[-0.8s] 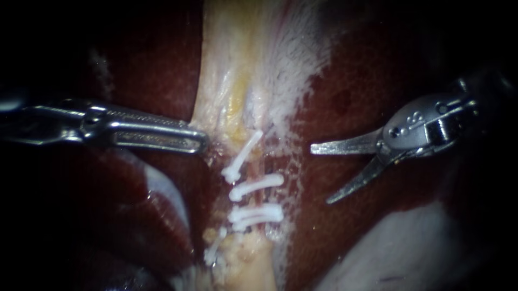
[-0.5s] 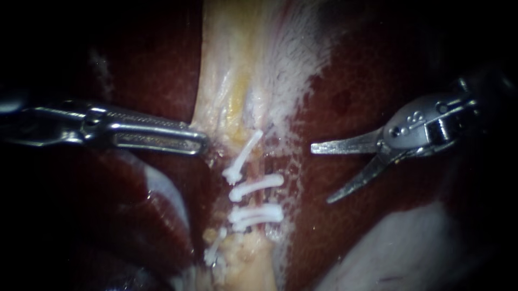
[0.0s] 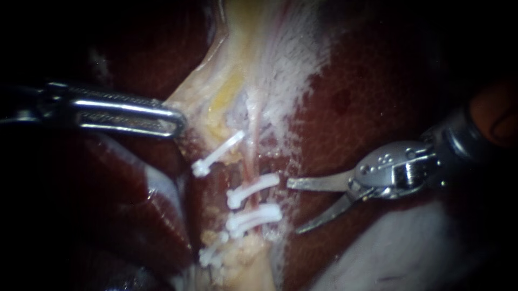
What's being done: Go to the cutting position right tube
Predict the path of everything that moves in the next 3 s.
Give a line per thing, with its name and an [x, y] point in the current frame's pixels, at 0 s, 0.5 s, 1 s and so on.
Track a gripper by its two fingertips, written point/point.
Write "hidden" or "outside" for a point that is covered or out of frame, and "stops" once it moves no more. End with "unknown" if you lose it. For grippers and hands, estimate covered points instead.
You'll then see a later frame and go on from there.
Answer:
white surgical clip: [218, 154] [202, 159] stops
thin pink tube with white clips: [253, 197] [244, 204] stops
left gripper: [183, 119]/[180, 133] [163, 118]/[161, 134] [164, 119]/[162, 135] stops
right gripper: [288, 184]/[297, 232] [270, 203]/[275, 247] [256, 202]/[258, 241] [243, 204]/[245, 233] [234, 210]/[234, 226] [228, 214]/[225, 226] [227, 216]/[223, 226]

